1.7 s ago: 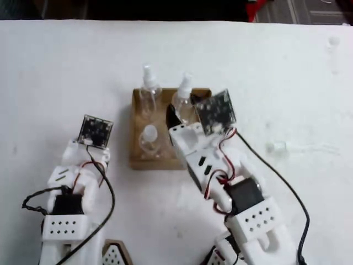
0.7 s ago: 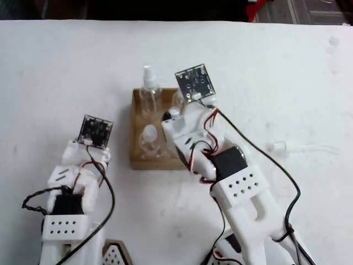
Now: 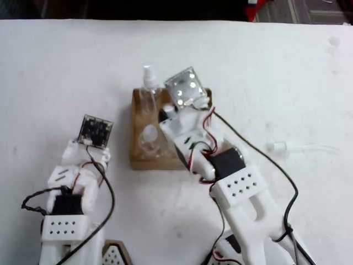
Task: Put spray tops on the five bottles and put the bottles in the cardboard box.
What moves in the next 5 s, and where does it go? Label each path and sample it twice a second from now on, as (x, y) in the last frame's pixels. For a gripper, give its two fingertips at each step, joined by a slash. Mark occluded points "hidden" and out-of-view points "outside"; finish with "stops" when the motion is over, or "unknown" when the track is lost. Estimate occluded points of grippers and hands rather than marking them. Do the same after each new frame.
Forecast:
left gripper: (88, 136)/(93, 137) (88, 136)/(93, 137) (88, 136)/(93, 137) (88, 136)/(93, 137) (88, 136)/(93, 137) (91, 135)/(95, 136) (93, 133)/(98, 135) stops
right gripper: (162, 109)/(175, 105) (169, 112)/(181, 107) (174, 114)/(185, 110) (173, 115)/(186, 110) (172, 118)/(191, 108) (224, 121)/(242, 115) (276, 124)/(293, 123) (281, 138)/(291, 130) (280, 150)/(285, 137) (281, 152)/(285, 138) (284, 153)/(286, 139)

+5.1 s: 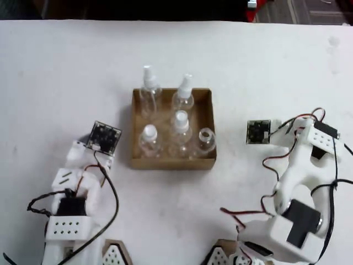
white spray top with tube: hidden hidden hidden hidden hidden (245, 64) (205, 63) (208, 74) (207, 99) (205, 117) (206, 125)
right gripper: (285, 153)/(286, 140) (282, 152)/(283, 142) (276, 142)/(279, 133) (270, 125)/(276, 117) (261, 90)/(271, 84) (236, 50)/(250, 47) (193, 51)/(210, 48) (196, 61)/(213, 58) (196, 87)/(211, 84) (195, 107)/(211, 105) (197, 115)/(213, 114)

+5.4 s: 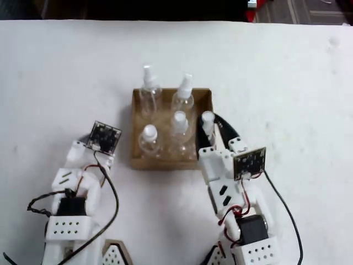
right gripper: (200, 115)/(214, 113) (202, 120)/(216, 117) (198, 120)/(213, 118) (195, 120)/(210, 119) (196, 120)/(211, 119) (198, 119)/(213, 118) (199, 120)/(214, 118) (198, 122)/(213, 120) (200, 124)/(220, 119) (199, 123)/(224, 115) (225, 118)/(240, 114)

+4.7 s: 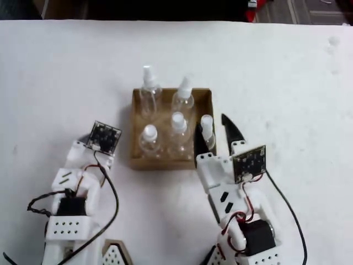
left gripper: (95, 133)/(100, 135) (92, 132)/(97, 134) (71, 106)/(76, 108) (28, 107)/(32, 108) (53, 122)/(57, 124) (80, 160)/(83, 162) (83, 179)/(87, 180) (86, 185)/(90, 186) (87, 186)/(90, 187) stops
right gripper: (198, 121)/(222, 113) (244, 116)/(253, 114) (306, 197)/(320, 196) (291, 194)/(304, 193) (252, 129)/(261, 126) (250, 159)/(256, 158) (244, 177)/(250, 176) (233, 180)/(239, 179) stops

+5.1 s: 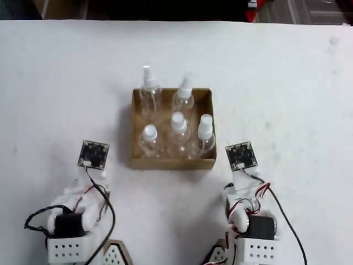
left gripper: (89, 186)/(93, 187) (89, 186)/(93, 187) (89, 186)/(93, 187) (91, 186)/(95, 187) (102, 187)/(106, 188) (119, 189)/(123, 191) (104, 186)/(108, 187) (99, 185)/(103, 186) stops
right gripper: (233, 181)/(239, 179) (234, 182)/(240, 180) (233, 181)/(239, 179) (224, 182)/(230, 179) (255, 186)/(261, 186) (259, 186)/(265, 186) (243, 182)/(249, 181) (237, 181)/(243, 180) (236, 181)/(242, 180) stops

